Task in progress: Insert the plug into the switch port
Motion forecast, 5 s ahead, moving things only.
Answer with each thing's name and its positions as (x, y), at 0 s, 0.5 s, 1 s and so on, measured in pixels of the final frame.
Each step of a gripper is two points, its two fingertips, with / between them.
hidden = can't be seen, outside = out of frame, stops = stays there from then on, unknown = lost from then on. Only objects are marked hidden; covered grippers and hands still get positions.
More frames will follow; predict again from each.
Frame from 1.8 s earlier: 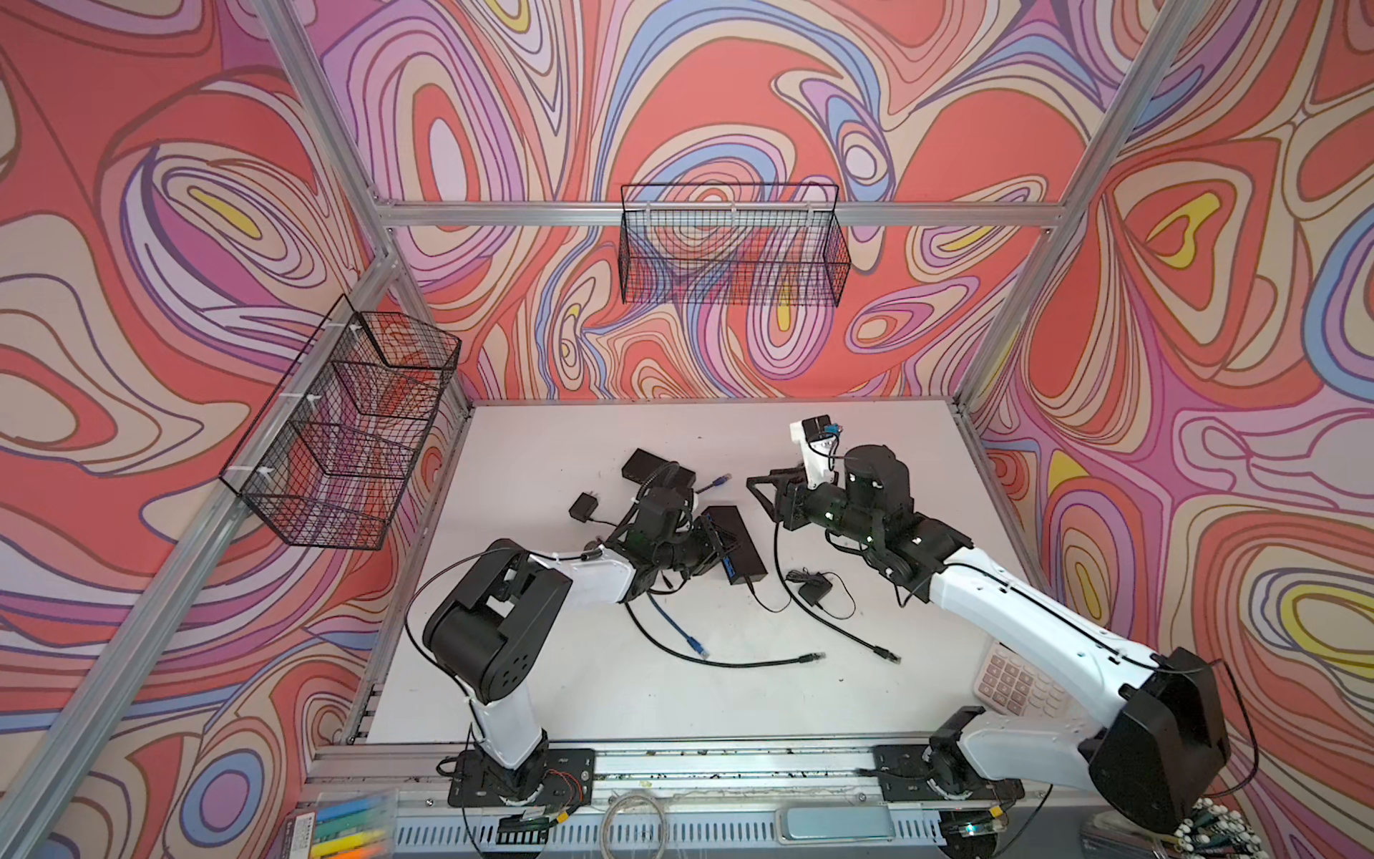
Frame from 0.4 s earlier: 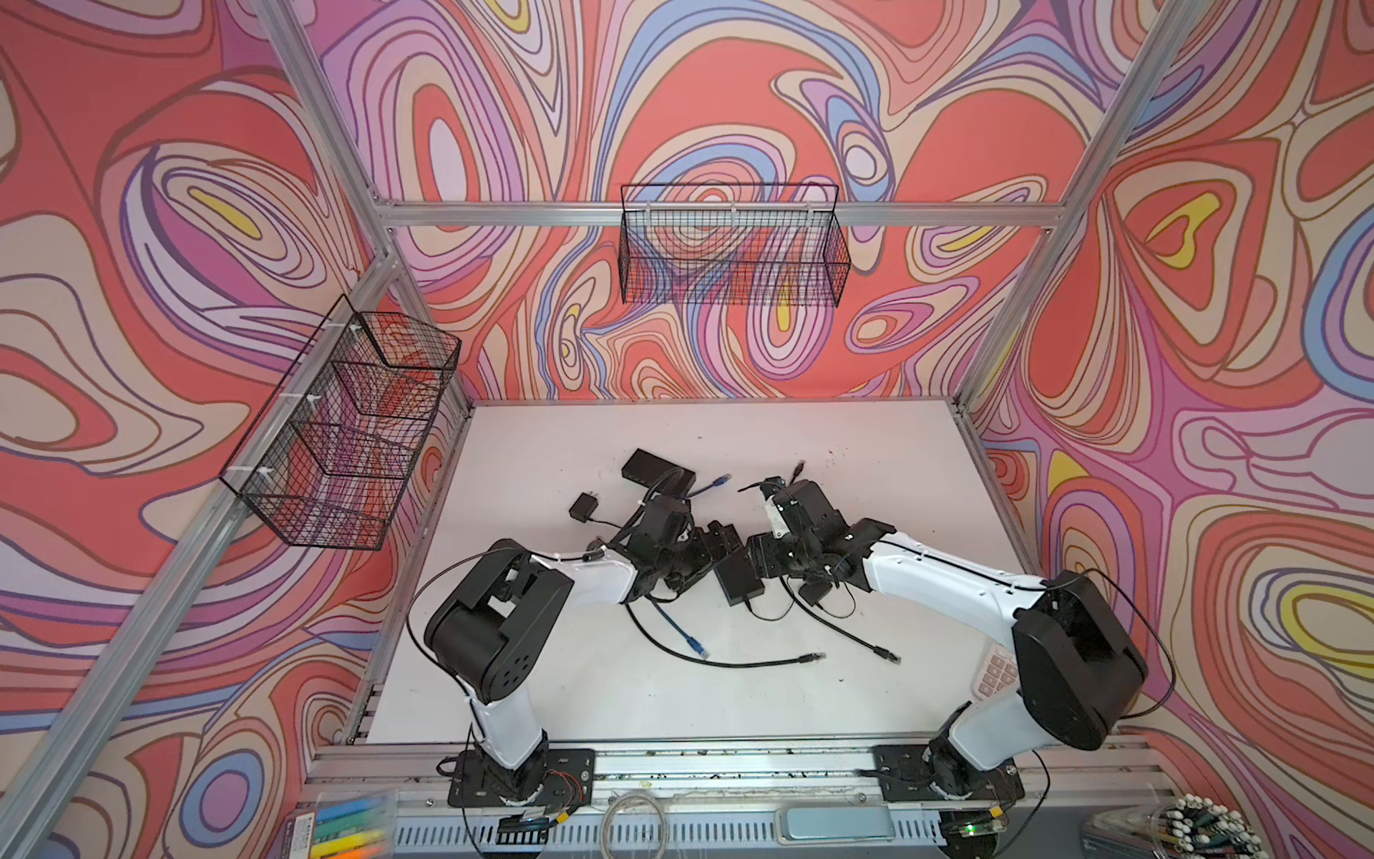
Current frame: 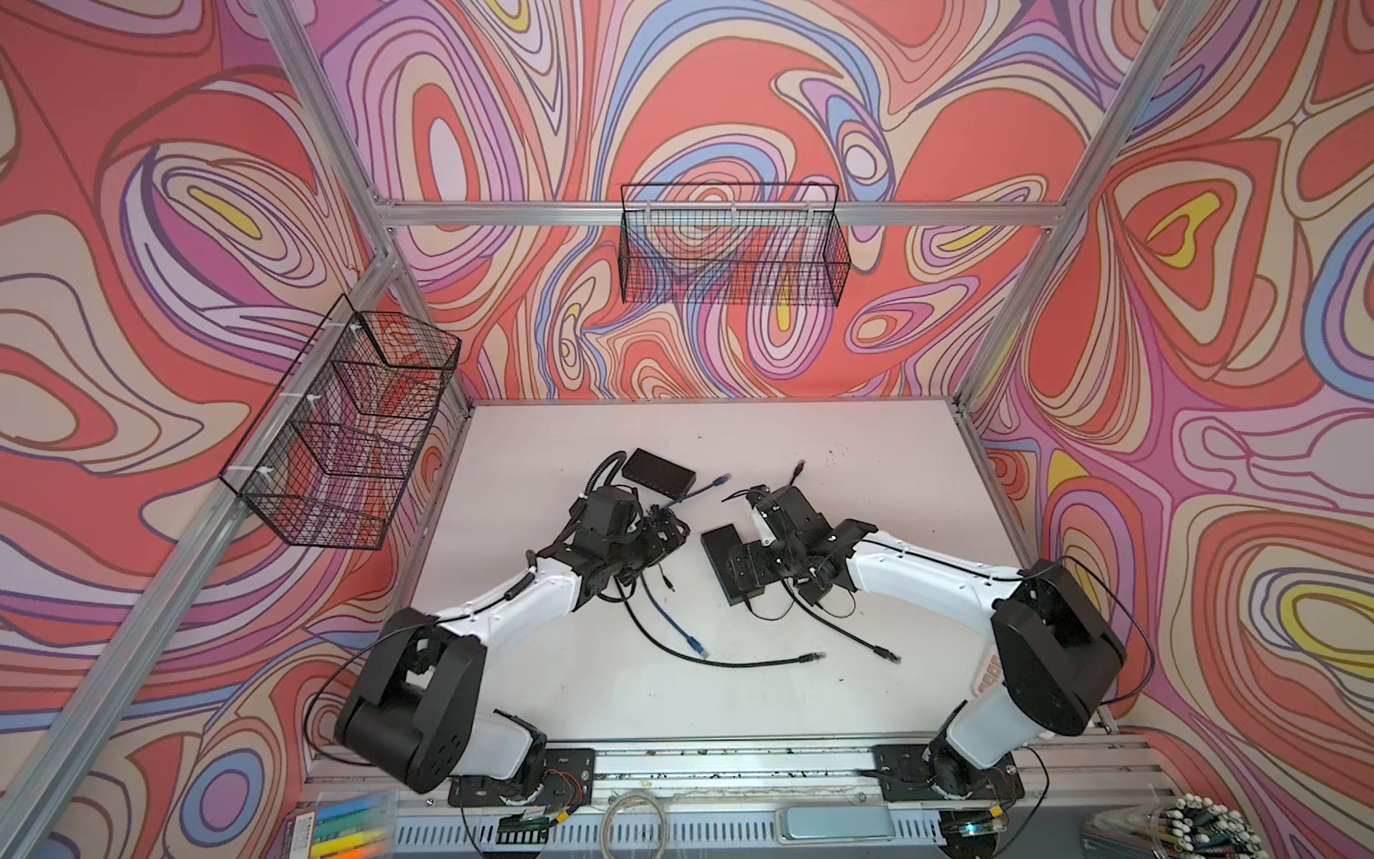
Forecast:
robot's left gripper: (652, 558)/(688, 530) (605, 571)/(651, 546) (598, 584)/(646, 560) (605, 583)/(653, 564) (621, 547)/(663, 529) (648, 543)/(682, 529) (666, 540)/(693, 524) (682, 556)/(706, 543) stops
robot's right gripper: (729, 568)/(772, 555) (712, 583)/(755, 565) (721, 589)/(762, 570) (728, 588)/(753, 570) (731, 569)/(749, 540) (726, 576)/(742, 545) (714, 589)/(728, 555) (711, 584)/(724, 549) stops

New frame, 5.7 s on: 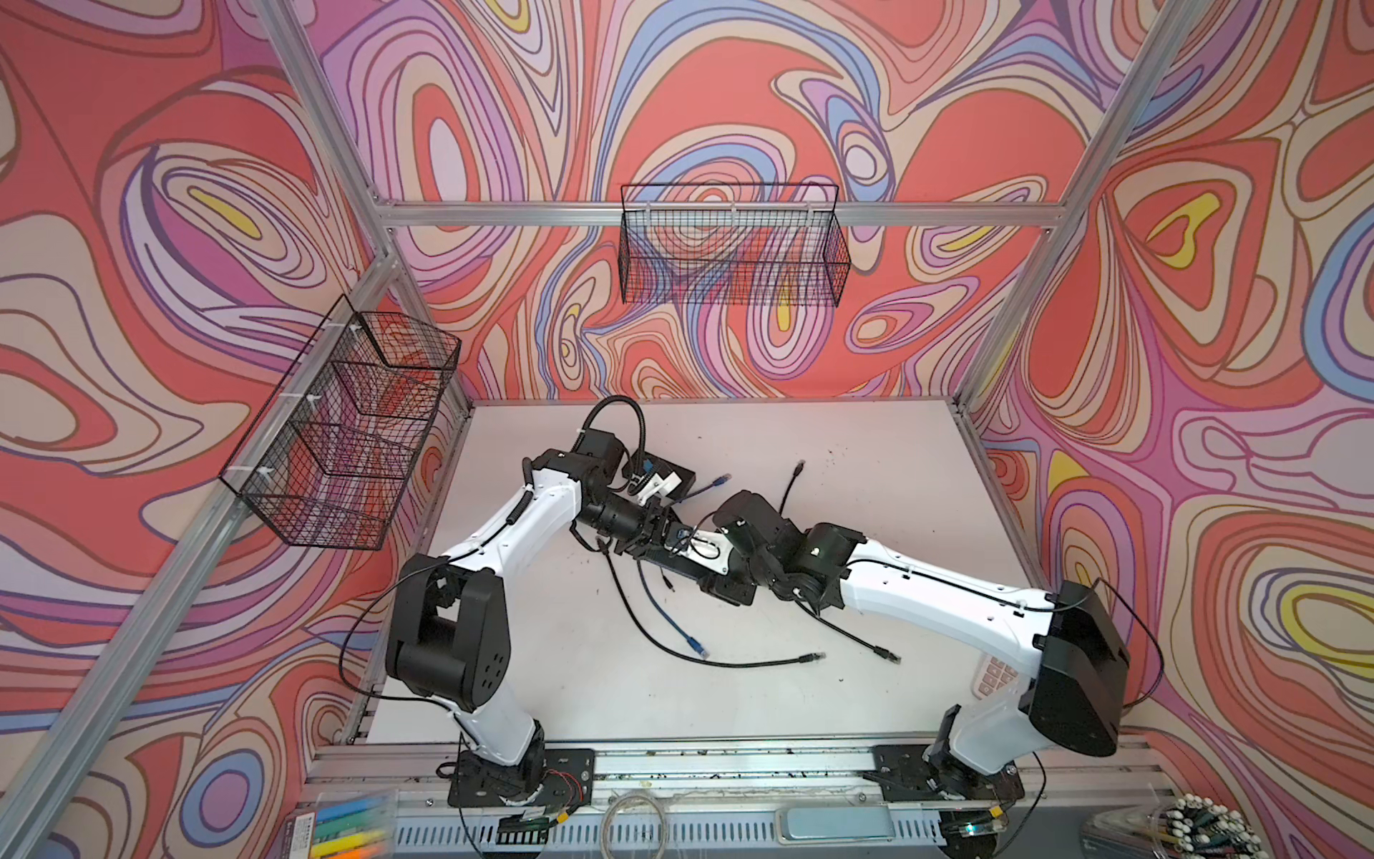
black network switch with blue ports: (706, 569) (696, 567) (691, 554) (715, 526) (750, 485) (763, 463) (757, 462) (752, 463) (750, 462) stops
black ethernet cable: (788, 586) (788, 586) (788, 586) (788, 586) (788, 586) (788, 586) (788, 586) (784, 596) (778, 613) (784, 627) (788, 634)
robot's left gripper: (686, 555)/(698, 548) (690, 554)/(698, 550) (691, 554)/(699, 548) (713, 528)/(720, 521) (761, 474)/(768, 467) (763, 469)/(770, 462) (759, 469)/(767, 463) (756, 466)/(763, 459) (752, 463)/(759, 457) (750, 471)/(757, 464) (743, 473)/(751, 466)
robot's right gripper: (701, 581)/(712, 545) (695, 580)/(715, 526) (744, 559)/(784, 520) (798, 540)/(850, 535) (839, 546)/(878, 554) (810, 562)/(838, 565) (775, 543)/(796, 545) (766, 546)/(776, 546) (759, 575)/(759, 575) (764, 605)/(787, 601) (753, 558)/(773, 557)

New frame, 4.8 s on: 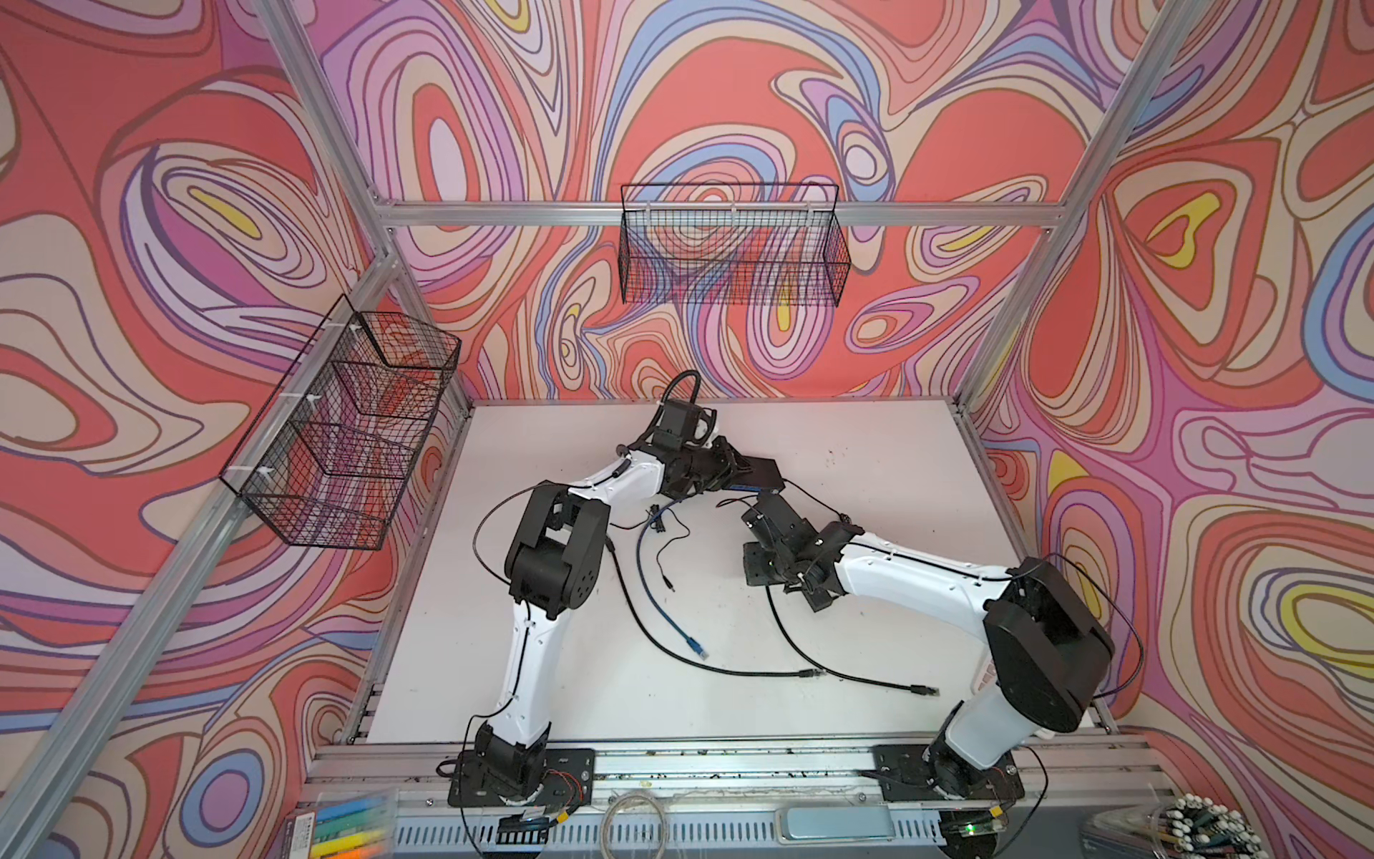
robot's right gripper: (746, 565)/(770, 562) (760, 551)/(776, 552) (755, 547)/(767, 547) (761, 531)/(771, 532) (759, 526)/(768, 527) (759, 522)/(760, 522) (736, 547)/(736, 547) (723, 547)/(723, 547) (730, 531)/(730, 531) (741, 521)/(741, 521) (739, 509)/(739, 509)

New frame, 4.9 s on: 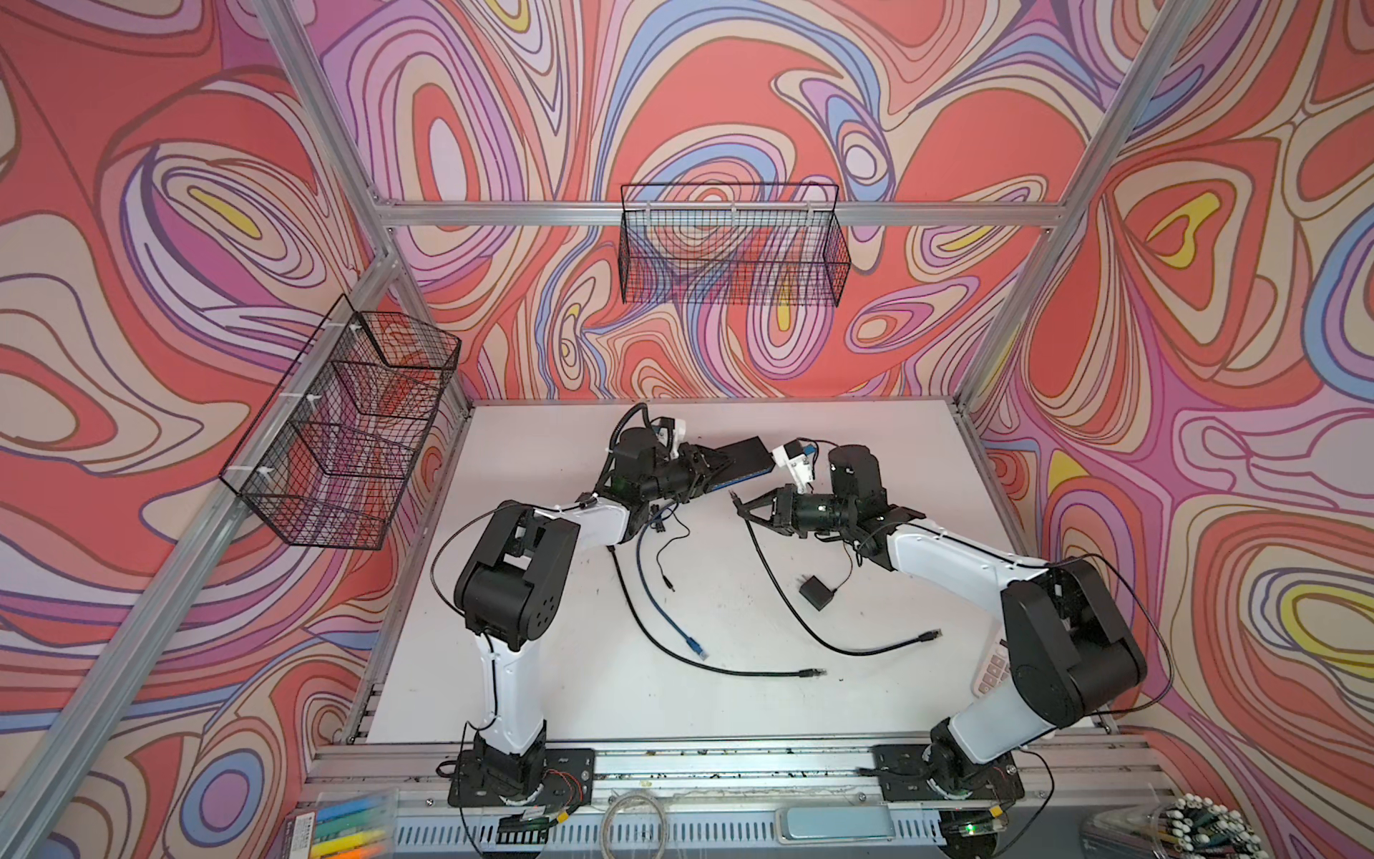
robot's right gripper: (740, 511)/(740, 511) (737, 506)/(737, 506) (737, 502)/(737, 502) (734, 499)/(735, 499) (734, 497)/(734, 497) (732, 493)/(732, 493) stops

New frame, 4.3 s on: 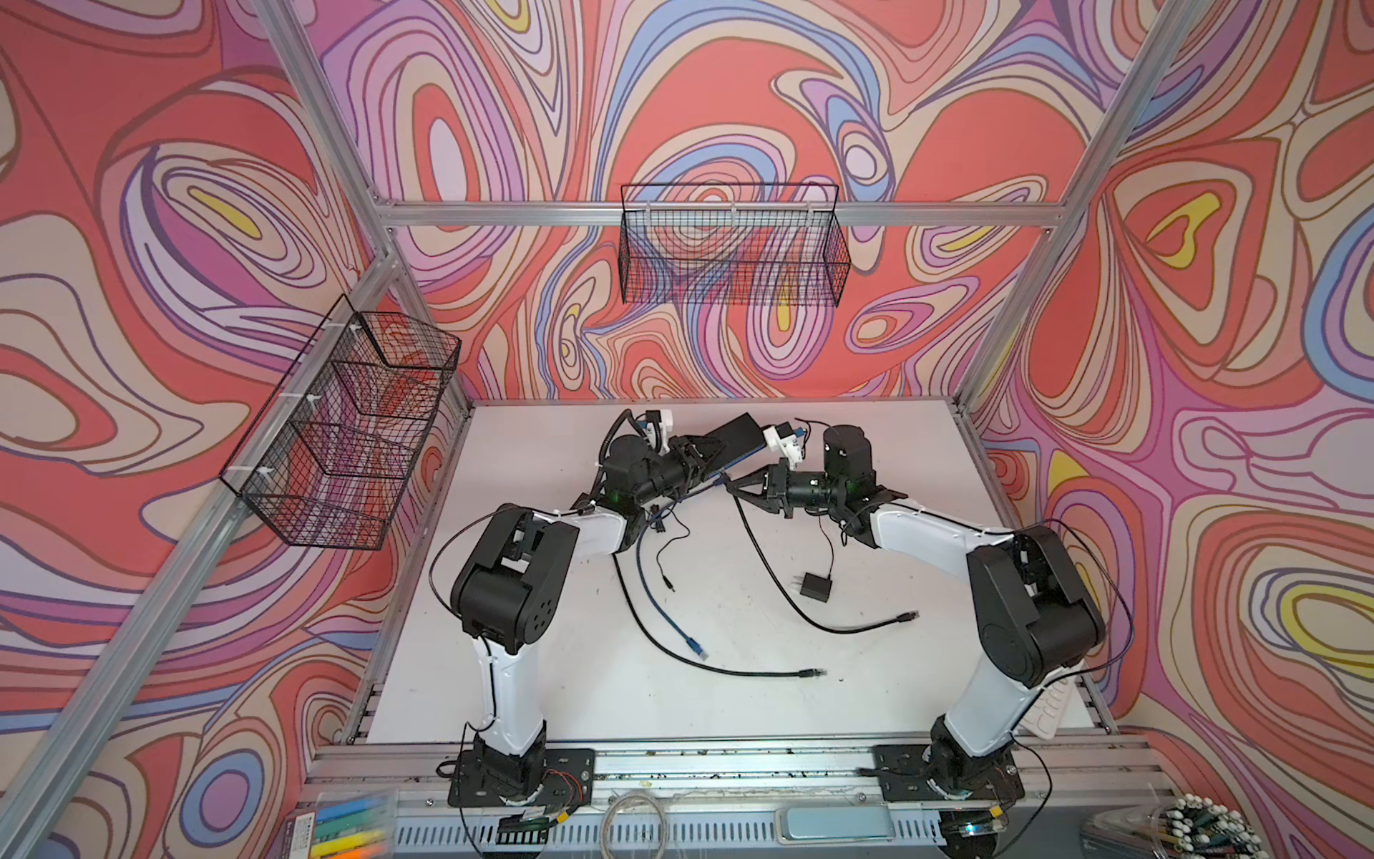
black network switch with blue ports: (726, 442) (725, 441) (724, 441) (722, 438) (721, 433) (721, 434) (721, 432) (743, 468) (744, 461) (745, 454) (726, 429)
black ethernet cable: (784, 595) (783, 592) (782, 589) (780, 586) (778, 583) (777, 583) (775, 582) (788, 612) (787, 604) (786, 596) (770, 557)
robot's left gripper: (727, 450)/(730, 443) (726, 453)/(727, 445) (725, 450)/(728, 442) (724, 448)/(727, 440) (722, 439)/(724, 432) (725, 443)/(729, 436) (724, 440)/(727, 433) (749, 470)/(754, 463) (764, 474)/(769, 467) (744, 463)/(750, 456) (724, 425)/(730, 418)
robot's right gripper: (729, 485)/(729, 486) (727, 487)/(727, 488) (726, 482)/(726, 482) (724, 480)/(724, 481) (720, 472)/(720, 472) (720, 474)/(720, 475) (720, 471)/(720, 472) (728, 495)/(731, 498) (747, 506)/(761, 511) (776, 525)/(796, 528) (693, 565)/(715, 559)

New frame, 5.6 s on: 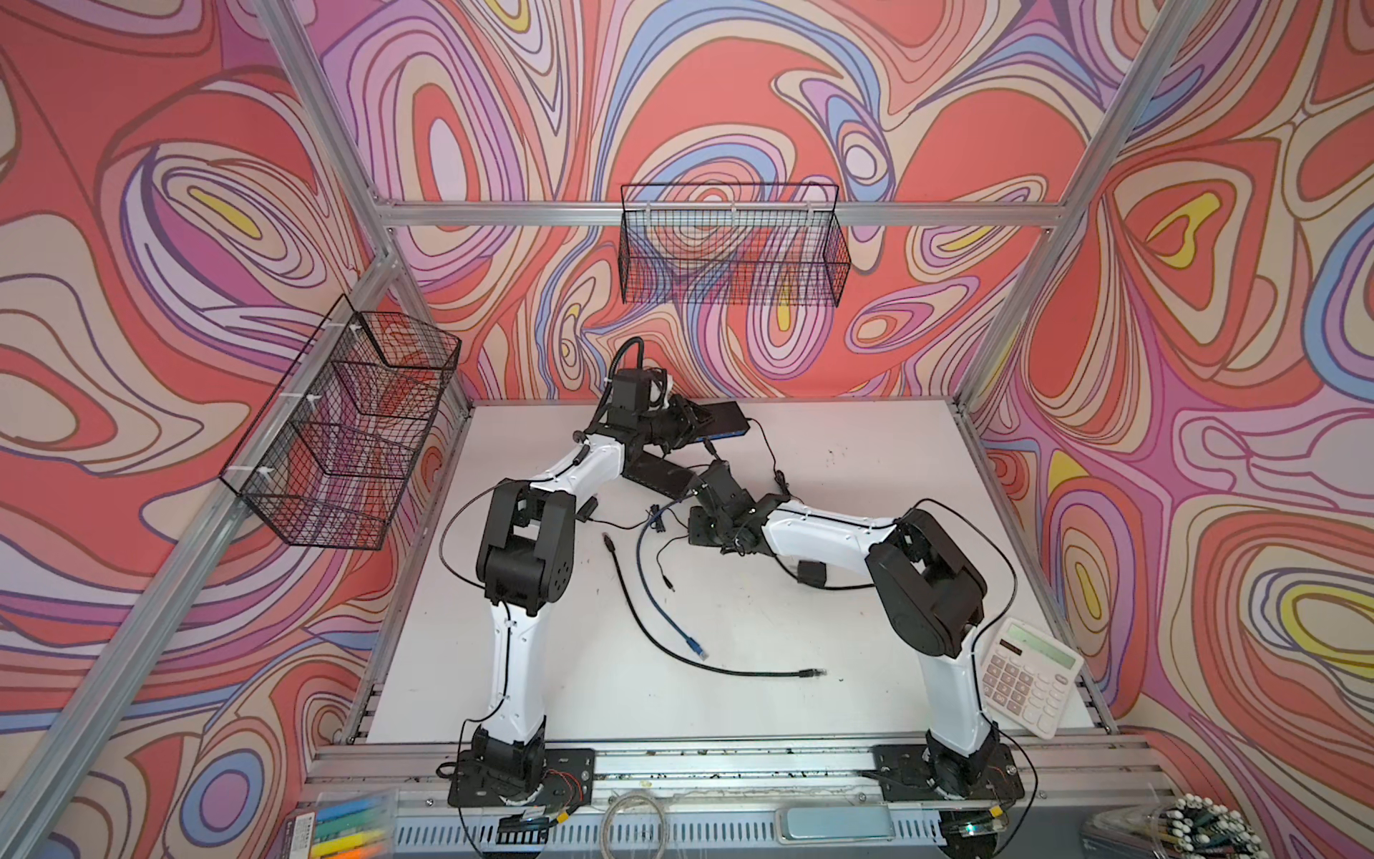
black ethernet cable: (775, 545) (792, 485) (771, 442) (762, 425) (760, 421) (760, 421) (760, 421) (762, 423) (766, 437) (772, 465) (772, 465)
black power adapter with thin cord: (811, 571) (818, 483) (813, 471) stops
robot's right gripper: (691, 527)/(710, 528) (686, 500)/(699, 504) (722, 488)/(735, 495) (719, 478)/(731, 487) (710, 473)/(723, 482) (707, 479)/(718, 487) (706, 484)/(710, 486) (709, 487)/(709, 487) (717, 490)/(717, 490) (732, 500)/(732, 500) (711, 489)/(723, 497)

